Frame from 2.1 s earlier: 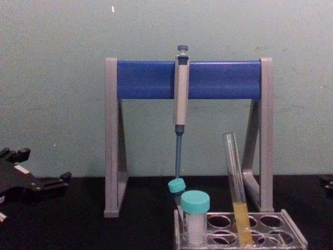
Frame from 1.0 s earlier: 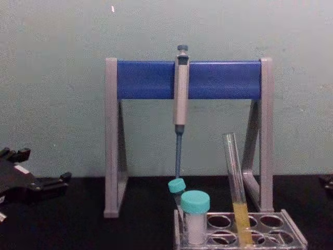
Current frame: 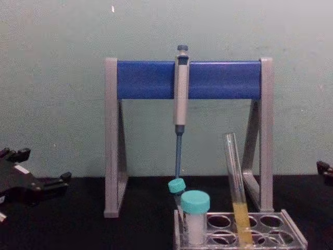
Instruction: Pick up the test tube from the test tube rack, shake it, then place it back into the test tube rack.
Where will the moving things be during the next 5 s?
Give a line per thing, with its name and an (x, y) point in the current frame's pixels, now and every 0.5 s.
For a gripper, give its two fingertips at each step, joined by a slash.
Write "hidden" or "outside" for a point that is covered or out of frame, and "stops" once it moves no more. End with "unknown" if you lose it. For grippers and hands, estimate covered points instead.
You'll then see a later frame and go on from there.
glass test tube with yellow liquid: (238, 195) (238, 195) (238, 195) (238, 195) (238, 195) (238, 195) (238, 195) (238, 195) (239, 195) (240, 194) (242, 186)
robot's right gripper: (322, 166)/outside (296, 148)/outside (258, 144)/(291, 120) (233, 155)/(263, 134) (224, 161)/(253, 144) (218, 168)/(247, 152) (217, 172)/(246, 155) (218, 172)/(246, 155) (222, 168)/(241, 157) (229, 165)/(236, 161) (229, 165)/(236, 161)

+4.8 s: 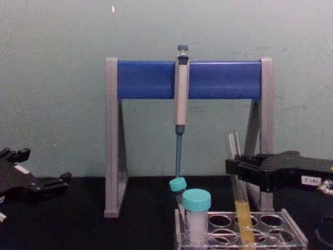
glass test tube with yellow liquid: (241, 193) (245, 176) (249, 160) (258, 129) (256, 127) (253, 124) (275, 123) (287, 120) (258, 118) (281, 134) (280, 123)
robot's right gripper: (229, 165)/(236, 160) (231, 162)/(237, 158) (240, 130)/(247, 127) (262, 87)/(269, 84) (250, 86)/(258, 83) (251, 88)/(257, 85) (287, 104)/(293, 100) (282, 87)/(290, 84) (256, 83)/(263, 80) (278, 97)/(283, 93) (287, 95)/(294, 91)

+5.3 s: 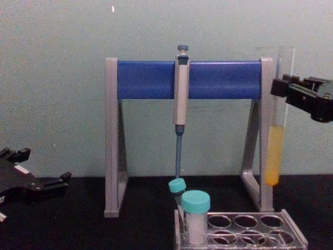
glass test tube with yellow liquid: (279, 117) (269, 119) (291, 130) (287, 118) (271, 117) (276, 128) (268, 133) (257, 146) (253, 153) (250, 161) (248, 170)
robot's right gripper: (275, 84)/(282, 80) (264, 80)/(269, 78) (290, 97)/(296, 93) (281, 83)/(289, 79) (269, 80)/(274, 78) (273, 90)/(278, 88) (264, 97)/(270, 94) (253, 113)/(258, 109) (248, 120)/(254, 116) (245, 128)/(251, 124) (242, 138)/(247, 134)

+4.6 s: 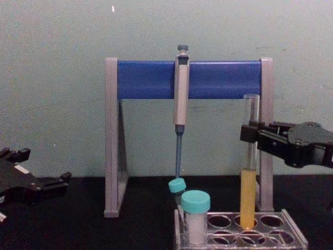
glass test tube with yellow liquid: (249, 163) (247, 172) (245, 180) (244, 187) (243, 193) (243, 195) (243, 196) (239, 195) stops
robot's right gripper: (244, 130)/(250, 126) (241, 140)/(247, 136) (239, 148)/(245, 144) (237, 156)/(243, 151) (236, 164)/(242, 159) (235, 168)/(241, 163) (235, 168)/(240, 163) (234, 169)/(240, 164) (228, 174)/(243, 160) (225, 177)/(248, 157) (258, 133)/(289, 119)

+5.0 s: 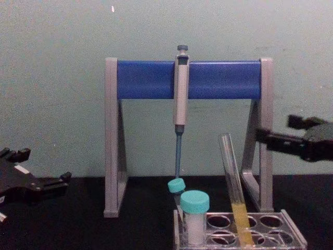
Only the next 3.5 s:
robot's right gripper: (258, 133)/(289, 119) (296, 161)/outside (299, 184)/outside stops

